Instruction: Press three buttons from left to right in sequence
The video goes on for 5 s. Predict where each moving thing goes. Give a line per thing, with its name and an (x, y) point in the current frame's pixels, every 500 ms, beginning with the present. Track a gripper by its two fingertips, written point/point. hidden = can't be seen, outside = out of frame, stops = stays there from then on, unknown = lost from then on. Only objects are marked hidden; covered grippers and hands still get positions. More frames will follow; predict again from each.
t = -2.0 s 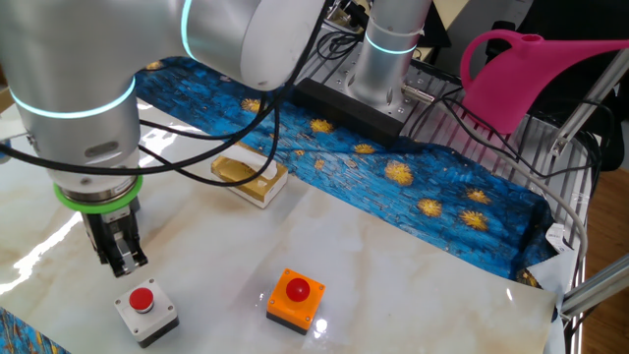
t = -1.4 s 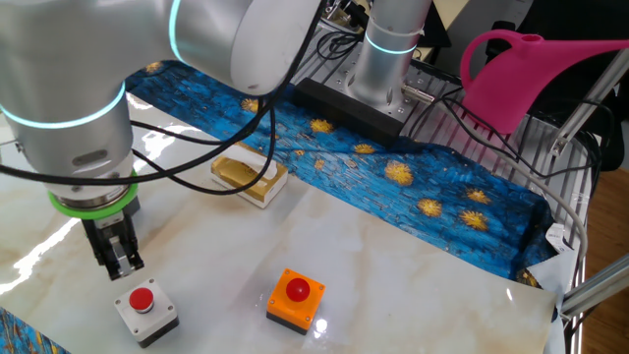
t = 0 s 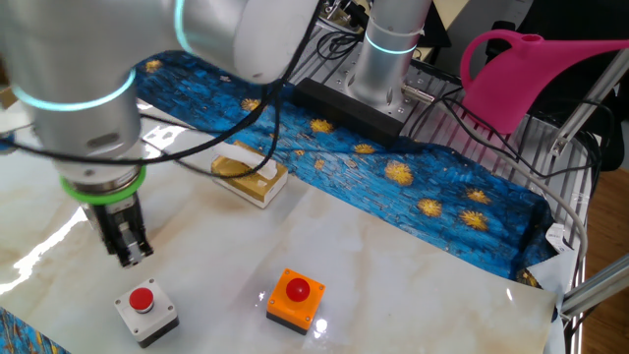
gripper: (131, 263)/(131, 263) (131, 265)/(131, 265) (128, 267)/(128, 267) (127, 269)/(127, 269) (127, 268)/(127, 268) (128, 266)/(128, 266) (127, 269)/(127, 269) (129, 267)/(129, 267) (134, 275)/(134, 275) (138, 278)/(138, 278) (136, 284)/(136, 284)

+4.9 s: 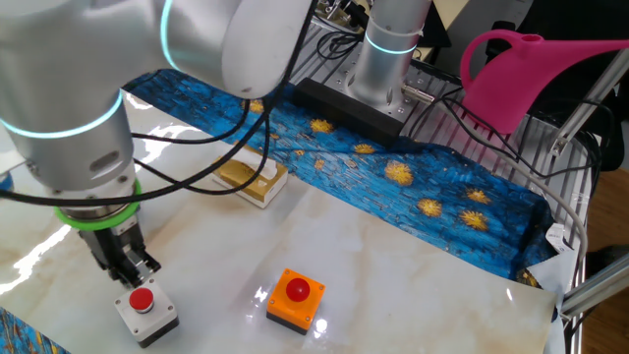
gripper: (135, 285)/(135, 285) (136, 293)/(136, 293) (137, 293)/(137, 293) (136, 298)/(136, 298) (137, 304)/(137, 304) (134, 306)/(134, 306) (134, 297)/(134, 297) (140, 285)/(140, 285) (159, 275)/(159, 275) (178, 271)/(178, 271) (208, 259)/(208, 259)

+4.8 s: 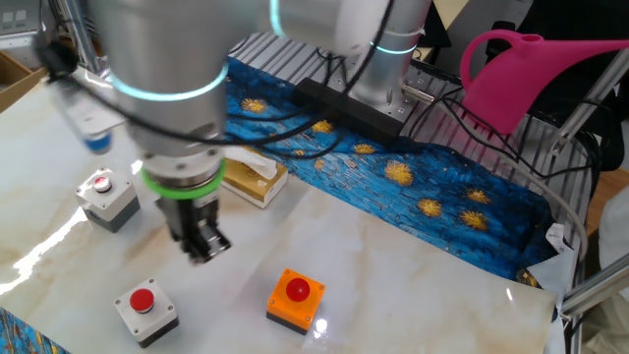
gripper: (198, 263)/(198, 263) (211, 257)/(211, 257) (211, 258)/(211, 258) (211, 259)/(211, 259) (211, 259)/(211, 259) (212, 256)/(212, 256) (211, 260)/(211, 260) (212, 258)/(212, 258) (221, 261)/(221, 261) (245, 266)/(245, 266) (268, 262)/(268, 262)

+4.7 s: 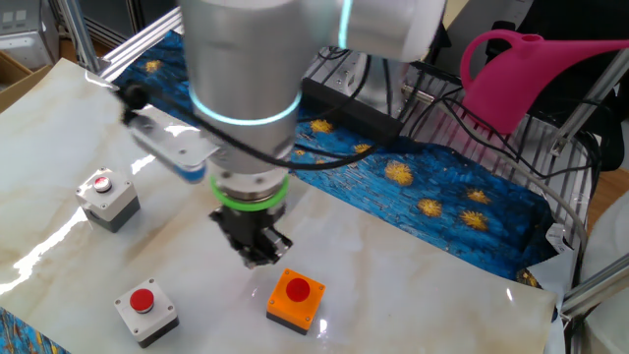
gripper: (253, 265)/(253, 265) (277, 263)/(277, 263) (291, 270)/(291, 270) (296, 277)/(296, 277) (298, 283)/(298, 283) (304, 285)/(304, 285) (303, 291)/(303, 291) (301, 290)/(301, 290) (307, 289)/(307, 289) (311, 283)/(311, 283) (322, 274)/(322, 274)

